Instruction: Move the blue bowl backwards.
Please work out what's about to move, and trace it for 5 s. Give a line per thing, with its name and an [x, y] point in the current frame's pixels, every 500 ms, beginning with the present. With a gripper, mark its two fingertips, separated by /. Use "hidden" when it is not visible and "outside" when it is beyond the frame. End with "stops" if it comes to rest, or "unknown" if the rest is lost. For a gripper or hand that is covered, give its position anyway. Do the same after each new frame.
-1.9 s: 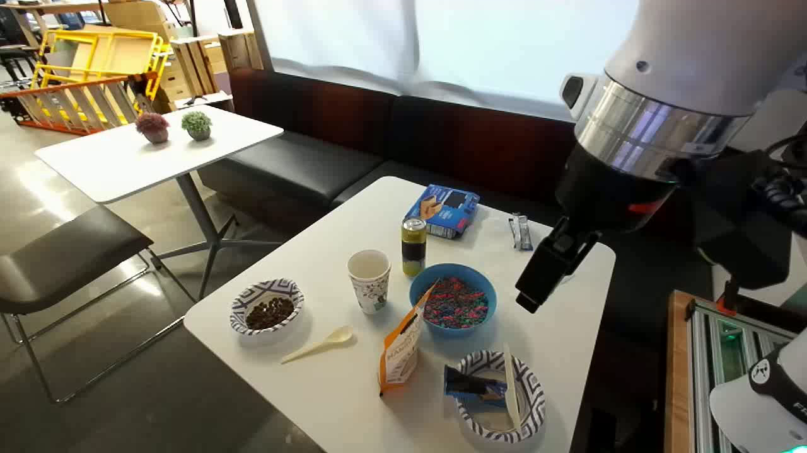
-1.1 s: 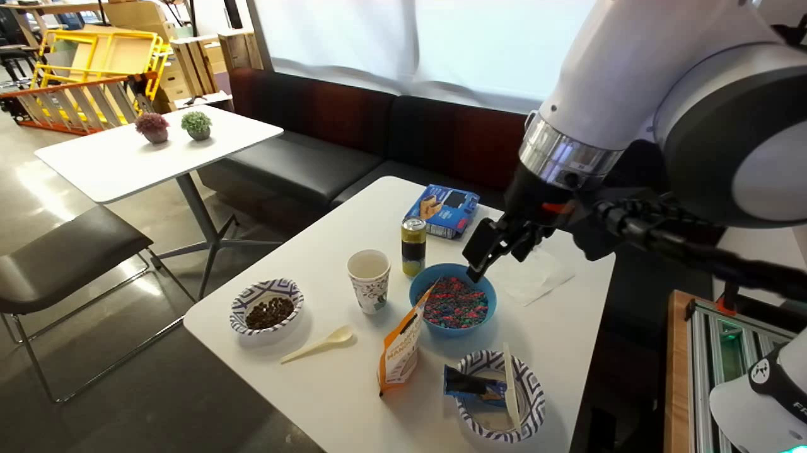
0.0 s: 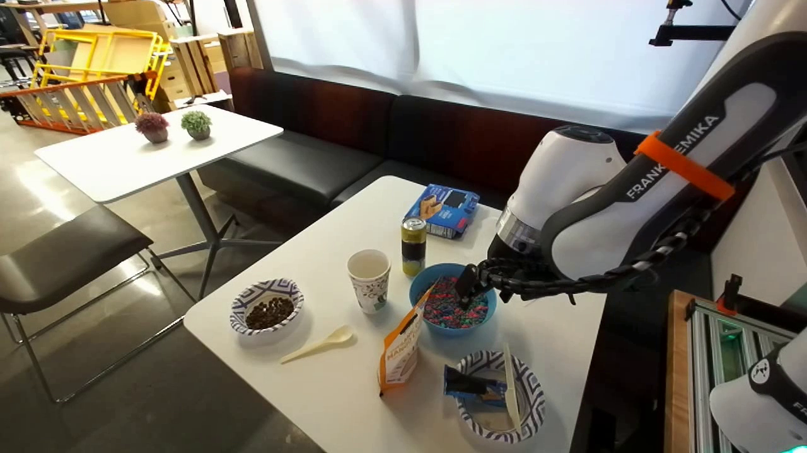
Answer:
gripper: [501, 300]/[464, 308] [502, 301]/[465, 308] [498, 297]/[461, 301] [502, 295]/[466, 295] [486, 292]/[462, 291] [477, 296]/[465, 295] [476, 295]/[468, 295] [481, 294]/[465, 294] [488, 293]/[474, 292] stops

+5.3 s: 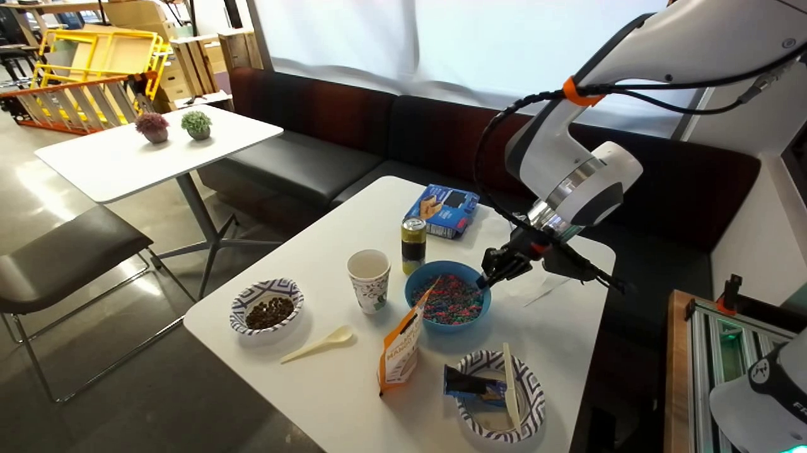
blue bowl of colorful cereal: [448, 296] [448, 296] [449, 298] [454, 302] [469, 301] [488, 290] [489, 281] [487, 271] [484, 262] [483, 258] [488, 263]
gripper: [483, 288]/[479, 287] [486, 289]/[477, 288] [482, 291]/[480, 291] [485, 292]/[483, 292] [505, 296]/[503, 296] [524, 289]/[522, 288] [525, 281]/[523, 281] [522, 269]/[520, 268] [519, 262]/[518, 261] stops

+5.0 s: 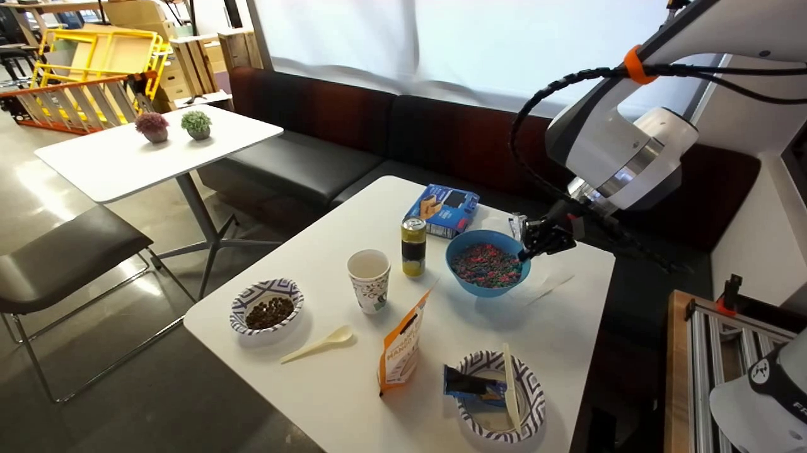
blue bowl of colorful cereal: [488, 263] [499, 251] [503, 236] [510, 216] [509, 191] [488, 167] [445, 159] [409, 153] [398, 151] [387, 160] [372, 173]
gripper: [522, 260]/[521, 260] [531, 247]/[530, 247] [534, 230]/[533, 230] [544, 211]/[542, 211] [545, 178]/[544, 178] [520, 156]/[518, 156] [479, 147]/[477, 146] [443, 142]/[442, 142] [433, 141]/[432, 141] [432, 155]/[430, 155] [407, 163]/[405, 163]

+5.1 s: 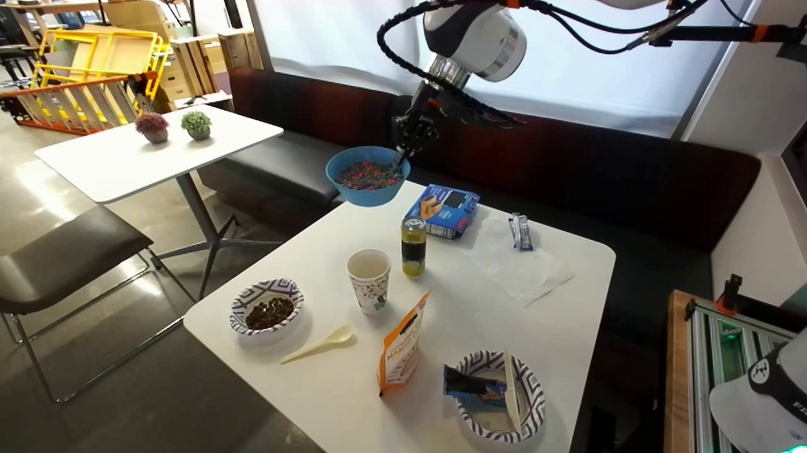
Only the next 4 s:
blue bowl of colorful cereal: [368, 176] [354, 189] [346, 201] [345, 212] [345, 223] [347, 228] stops
gripper: [400, 164]/[399, 164] [381, 176]/[380, 176] [377, 189]/[375, 189] [374, 200]/[373, 200] [374, 209]/[373, 209] [375, 215]/[374, 215] [375, 219]/[373, 219] [376, 215]/[371, 215] [390, 178]/[370, 177]

